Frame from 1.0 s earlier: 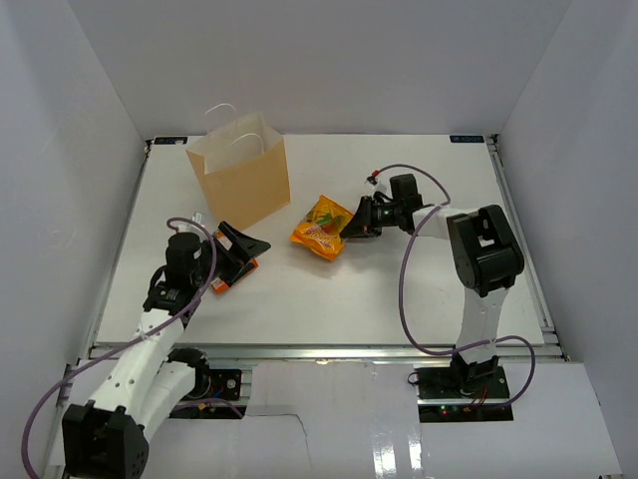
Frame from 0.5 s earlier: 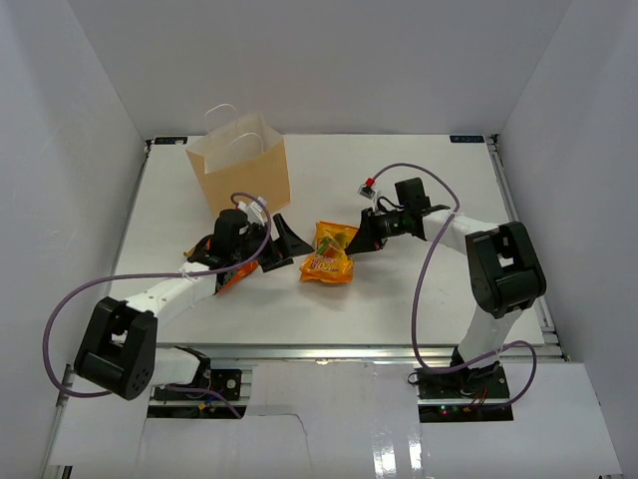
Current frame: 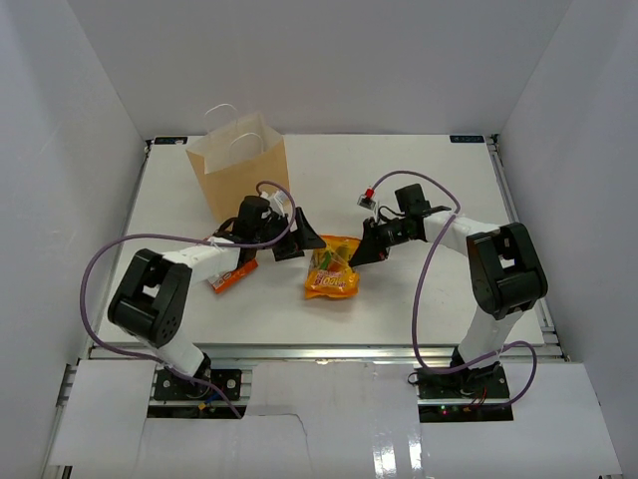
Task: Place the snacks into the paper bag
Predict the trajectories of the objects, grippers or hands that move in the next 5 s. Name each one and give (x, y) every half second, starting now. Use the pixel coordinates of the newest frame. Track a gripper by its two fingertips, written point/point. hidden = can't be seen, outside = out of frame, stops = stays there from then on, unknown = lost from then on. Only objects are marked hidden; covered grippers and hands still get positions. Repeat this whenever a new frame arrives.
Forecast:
yellow-orange snack pouch: (334, 266) (337, 269) (333, 262) (312, 227) (278, 141) (239, 71) (237, 145) (234, 169) stops
robot's left gripper: (305, 253)/(325, 245) (320, 255)/(338, 251) (328, 254)/(331, 254) (309, 204)/(313, 206) (264, 84)/(269, 86) (222, 49)/(228, 50) (222, 120)/(239, 123) (162, 101)/(204, 94) (193, 262)/(214, 236) (196, 283)/(215, 258) (205, 271)/(214, 260)
robot's right gripper: (349, 263)/(350, 263) (352, 273)/(356, 265) (372, 246)/(384, 226) (378, 244)/(390, 223) (377, 250)/(388, 230) (377, 259)/(388, 239) (377, 260)/(388, 240) stops

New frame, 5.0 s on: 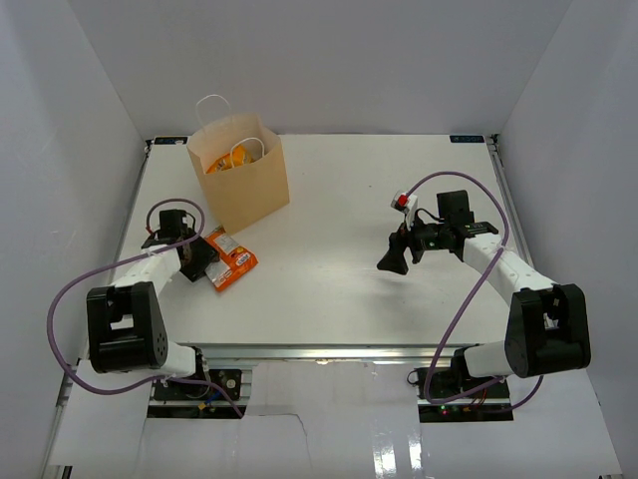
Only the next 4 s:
orange and white snack packet: (223, 259) (217, 260) (191, 241) (152, 162) (190, 122) (223, 144) stops
robot's left gripper: (204, 273)/(216, 259) (207, 265)/(207, 265) (185, 240)/(185, 240) (140, 157)/(140, 157) (183, 120)/(183, 120) (210, 132)/(223, 132) (184, 130)/(219, 127) (214, 241)/(241, 240) (217, 249)/(243, 249)
robot's right gripper: (378, 265)/(390, 245) (378, 265)/(390, 245) (377, 265)/(389, 245) (377, 265)/(389, 245) (377, 266)/(389, 246) (377, 266)/(389, 246) (379, 268)/(391, 248) (400, 242)/(423, 223) (418, 234)/(447, 219)

